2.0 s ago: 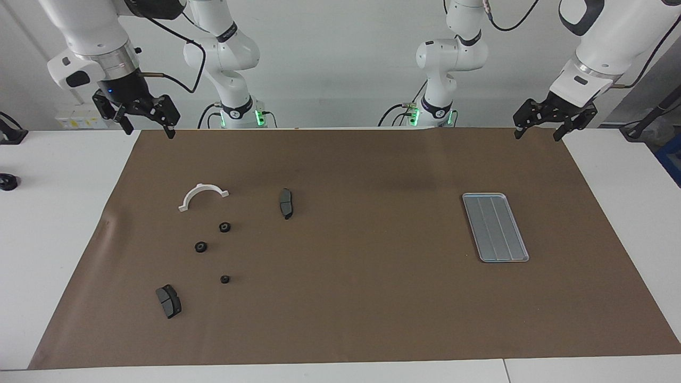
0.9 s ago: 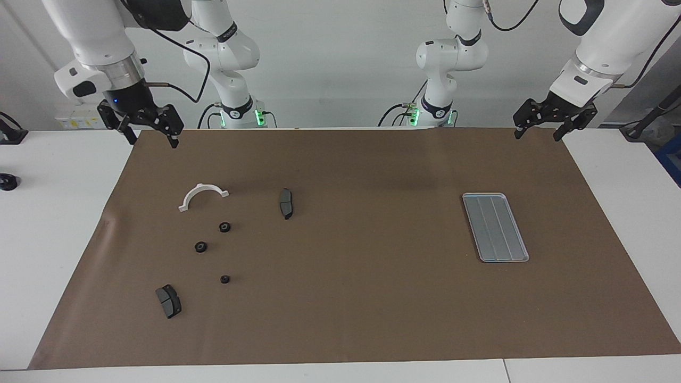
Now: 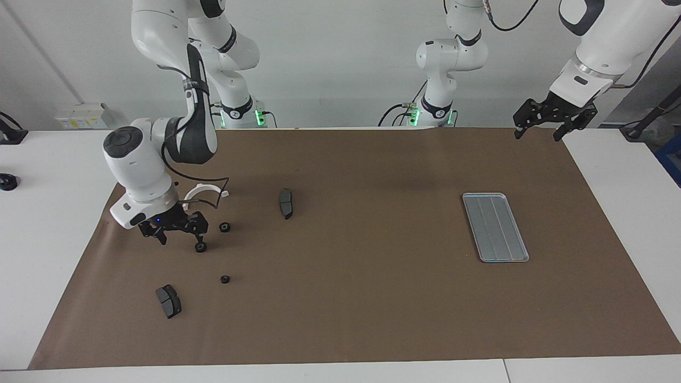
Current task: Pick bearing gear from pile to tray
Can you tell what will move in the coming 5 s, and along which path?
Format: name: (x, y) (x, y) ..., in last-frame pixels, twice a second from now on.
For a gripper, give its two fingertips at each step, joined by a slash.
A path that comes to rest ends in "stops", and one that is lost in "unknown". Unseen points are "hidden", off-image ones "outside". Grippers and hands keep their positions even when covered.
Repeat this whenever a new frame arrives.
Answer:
black bearing gear: (201, 247) (201, 247) (201, 247) (206, 244) (241, 231) (334, 219) (356, 221) stops
robot's left gripper: (519, 136)/(556, 137) (519, 136)/(556, 137) (519, 136)/(556, 137) (519, 136)/(556, 137) (519, 136)/(556, 137) (519, 136)/(556, 137) (519, 136)/(556, 137) (515, 136)/(552, 138) (471, 167)/(506, 169) (400, 209)/(431, 210) (362, 224)/(390, 226)
robot's right gripper: (174, 248)/(207, 246) (183, 250)/(214, 248) (196, 251)/(208, 250) (194, 249)/(205, 248) (244, 233)/(256, 234) (333, 221)/(344, 222) (349, 223)/(362, 226) (266, 221)/(299, 227) (204, 216)/(236, 211) (211, 222)/(240, 216) (214, 227)/(238, 222)

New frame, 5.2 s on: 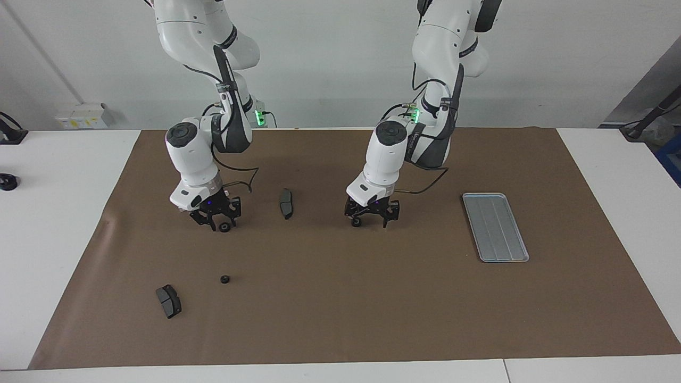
black bearing gear: (356, 222) (356, 222) (356, 222) (367, 222) (410, 215) (471, 208) (494, 210) stops
black bearing gear: (225, 227) (225, 227) (225, 228) (237, 219) (286, 219) (339, 232) (361, 241) (361, 246) stops
robot's left gripper: (352, 223)/(380, 225) (344, 220)/(371, 223) (347, 223)/(368, 225) (357, 222)/(368, 223) (403, 220)/(414, 219) (477, 212)/(487, 209) (493, 212)/(503, 211) (486, 207)/(507, 205) (482, 207)/(511, 206) (414, 219)/(444, 220) (364, 240)/(394, 240)
robot's right gripper: (214, 229)/(233, 225) (214, 230)/(232, 226) (220, 230)/(230, 228) (222, 217)/(234, 216) (281, 218)/(293, 218) (340, 235)/(351, 236) (353, 245)/(368, 246) (295, 244)/(327, 248) (208, 249)/(243, 250) (197, 268)/(231, 268) (205, 274)/(236, 274)

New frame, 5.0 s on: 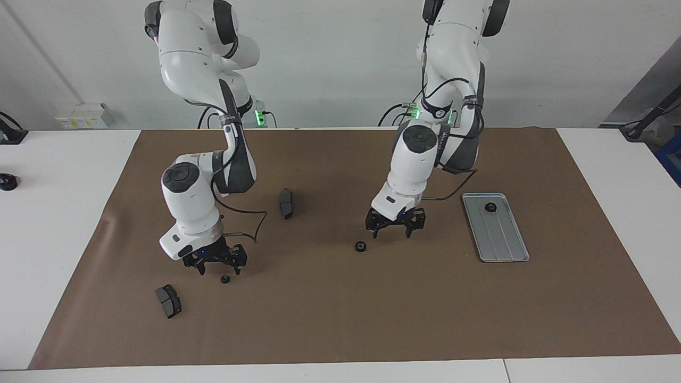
black bearing gear: (361, 247) (361, 247) (361, 247) (362, 247) (367, 247) (395, 244) (456, 230) (493, 228) (504, 229) stops
small black bearing gear: (225, 279) (225, 279) (225, 279) (224, 276) (232, 266) (279, 255) (336, 245) (358, 243) (364, 243) stops
robot's left gripper: (364, 240)/(394, 239) (358, 248)/(387, 248) (354, 246)/(382, 247) (355, 245)/(373, 246) (361, 247)/(372, 248) (383, 247)/(393, 247) (452, 230)/(462, 228) (499, 228)/(508, 226) (500, 228)/(511, 226) (494, 224)/(522, 222) (446, 220)/(477, 220)
robot's right gripper: (205, 274)/(236, 274) (211, 278)/(230, 278) (217, 278)/(228, 278) (218, 279)/(226, 279) (226, 263)/(234, 264) (268, 254)/(276, 255) (332, 245)/(340, 245) (358, 240)/(373, 240) (295, 250)/(326, 254) (188, 245)/(222, 249) (152, 180)/(189, 183)

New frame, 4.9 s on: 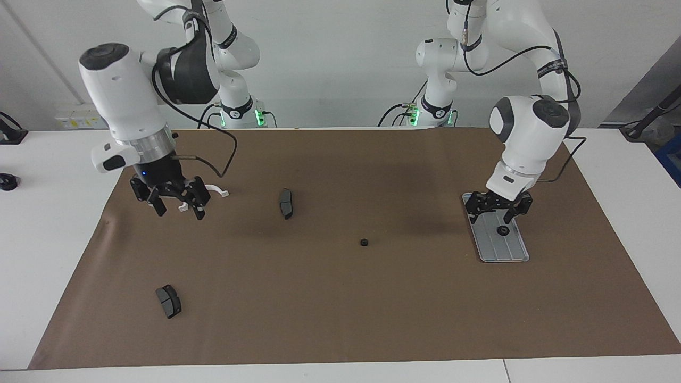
small black bearing gear: (364, 243) (364, 243) (364, 243) (364, 243) (364, 243) (364, 243) (367, 242) (381, 238) (435, 227) (482, 223) (484, 224)
robot's left gripper: (465, 221)/(497, 221) (409, 229)/(441, 229) (375, 246)/(406, 245) (360, 245)/(390, 246) (357, 244)/(382, 245) (358, 243)/(374, 245) (362, 243)/(369, 243) (379, 240)/(387, 240) (445, 226)/(453, 225) (484, 223)/(490, 222) (486, 227)/(496, 225)
robot's right gripper: (160, 203)/(196, 206) (149, 152)/(187, 154) (147, 155)/(184, 158) (151, 155)/(187, 157) (149, 146)/(186, 149) stops

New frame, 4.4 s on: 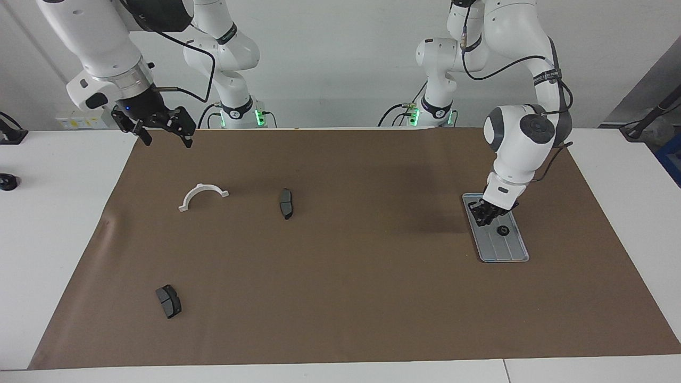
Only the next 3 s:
robot's left gripper: (483, 223)/(490, 222) (485, 226)/(493, 224) (486, 227)/(513, 222) (497, 194)/(528, 192) (520, 168)/(555, 167) (525, 159)/(561, 158) (523, 157)/(559, 156)

